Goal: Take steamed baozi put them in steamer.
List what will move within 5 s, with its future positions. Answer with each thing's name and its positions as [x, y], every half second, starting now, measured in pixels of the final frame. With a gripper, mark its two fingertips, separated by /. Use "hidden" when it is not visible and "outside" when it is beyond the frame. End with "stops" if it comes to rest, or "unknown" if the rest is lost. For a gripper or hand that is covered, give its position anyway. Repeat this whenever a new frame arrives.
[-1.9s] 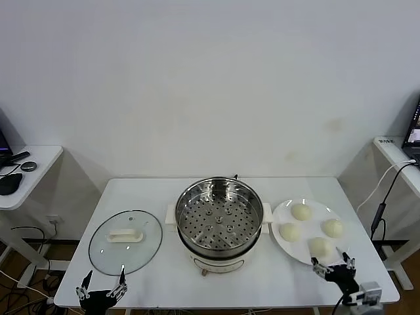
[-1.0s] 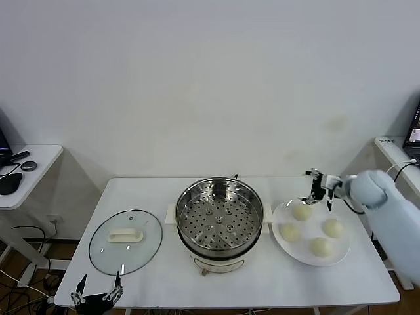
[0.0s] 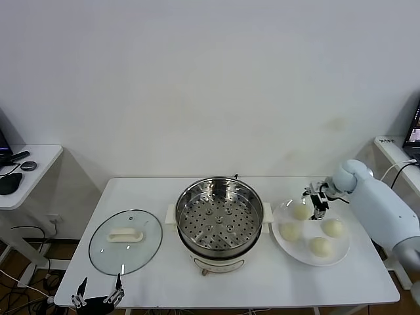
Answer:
white baozi: [301, 211] [301, 211] [301, 211] [300, 205] [288, 183] [250, 156] [226, 177] [224, 194] [219, 197] stops
robot's left gripper: [86, 277]/[118, 273] [87, 279]/[119, 275] [88, 280]/[120, 276] [90, 280]/[121, 276] [89, 273]/[121, 269] [88, 270]/[120, 265] [86, 269]/[118, 264] [88, 269]/[119, 264] [89, 270]/[120, 265] [91, 271]/[122, 266] [94, 269]/[124, 264]
robot's right gripper: [302, 199]/[308, 219] [299, 199]/[305, 219] [299, 202]/[304, 220] [301, 204]/[303, 212] [283, 170]/[285, 177] [239, 152]/[246, 161] [220, 180]/[231, 184] [217, 194]/[228, 197] [213, 198]/[224, 201] [206, 194]/[228, 200] [214, 166]/[235, 182]

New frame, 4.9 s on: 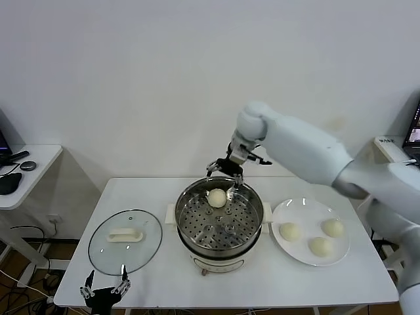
white baozi: [289, 232] [289, 232] [289, 232] [289, 232] [289, 232] [289, 231] [289, 230] [280, 222] [257, 204] [234, 186] [220, 197]
robot's left gripper: [93, 270]/[124, 265] [96, 264]/[126, 260] [92, 265]/[122, 261] [92, 270]/[122, 265] [94, 270]/[124, 266] [95, 271]/[125, 267] [96, 271]/[126, 266] [101, 265]/[131, 261] [101, 259]/[131, 255] [103, 254]/[133, 251] [102, 253]/[132, 249]
robot's right gripper: [209, 176]/[231, 189] [254, 148]/[265, 171] [285, 182]/[291, 205] [287, 212]/[295, 233] [286, 220]/[294, 240] [284, 223]/[292, 243] [286, 227]/[291, 240] [289, 212]/[293, 223] [267, 177]/[271, 190] [228, 186]/[231, 199] [201, 205]/[204, 218]

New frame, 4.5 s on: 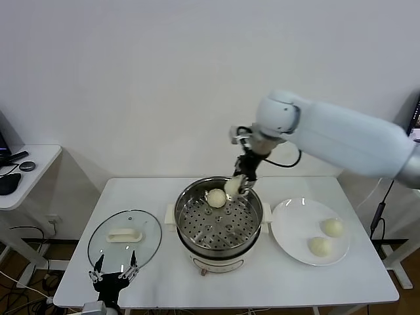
white baozi: [234, 186] [220, 197] [206, 208] [194, 217] stops
robot's left gripper: [103, 254]/[133, 251] [102, 253]/[132, 249] [107, 251]/[137, 247] [109, 249]/[139, 245] [108, 250]/[137, 247] [106, 258]/[136, 254] [104, 264]/[134, 260] [105, 267]/[134, 263] stops
robot's right gripper: [228, 186]/[231, 199] [201, 205]/[204, 218] [193, 210]/[195, 223] [194, 203]/[198, 226] [242, 177]/[249, 201] [302, 197]/[311, 221] [322, 224]/[333, 247] [320, 230]/[330, 252] [314, 232]/[323, 254] [315, 236]/[324, 258] [318, 239]/[325, 257]

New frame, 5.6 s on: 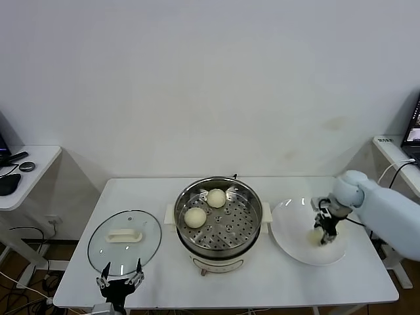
white baozi: [317, 237] [276, 203] [240, 191] [223, 207] [217, 218] [218, 229] [218, 237] stops
robot's right gripper: [312, 227]/[316, 240] [269, 179]/[275, 193] [231, 188]/[241, 202] [213, 203]/[225, 216] [210, 217]/[224, 226] [205, 235]/[222, 238] [209, 238]/[226, 239] [204, 221]/[231, 226] [248, 171]/[262, 195] [317, 178]/[320, 202] [326, 198]/[328, 219]

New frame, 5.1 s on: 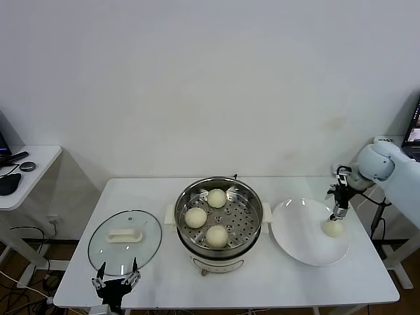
white baozi: [333, 228] [333, 228] [333, 228] [333, 228] [332, 227] [330, 221] [302, 193] [274, 186] [253, 198] [240, 207] [240, 210]
robot's left gripper: [105, 262]/[134, 258] [106, 264]/[135, 260] [106, 265]/[135, 261] [106, 265]/[135, 261] [106, 266]/[135, 261] [107, 264]/[135, 260] [106, 256]/[135, 252] [107, 252]/[136, 248] stops
robot's right gripper: [326, 199]/[327, 221] [327, 212]/[331, 232] [329, 214]/[334, 234] [330, 218]/[334, 238] [331, 218]/[335, 237] [328, 217]/[331, 231] [304, 182]/[306, 196] [260, 178]/[264, 194] [241, 194]/[245, 210] [238, 201]/[242, 216] [238, 201]/[242, 219]

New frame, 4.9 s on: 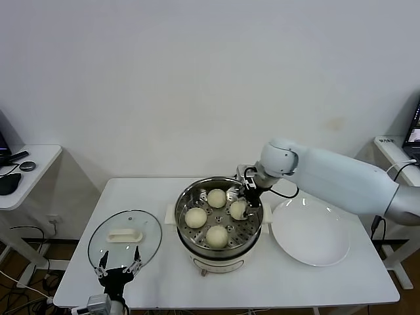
robot's left gripper: [108, 251]/[136, 246] [108, 253]/[137, 248] [103, 256]/[133, 251] [95, 244]/[127, 242] [89, 224]/[120, 231] [105, 217]/[118, 232] [107, 227]/[115, 242] [112, 225]/[118, 239] [113, 220]/[118, 235] [113, 214]/[118, 229] [114, 209]/[119, 224]
robot's right gripper: [238, 203]/[241, 218] [238, 189]/[242, 212] [235, 131]/[225, 154] [290, 102]/[266, 108] [337, 170]/[311, 167] [348, 203]/[320, 201] [347, 213]/[319, 210] [347, 217]/[319, 215] [350, 219]/[322, 216] [354, 221]/[326, 218] [358, 225]/[329, 221]

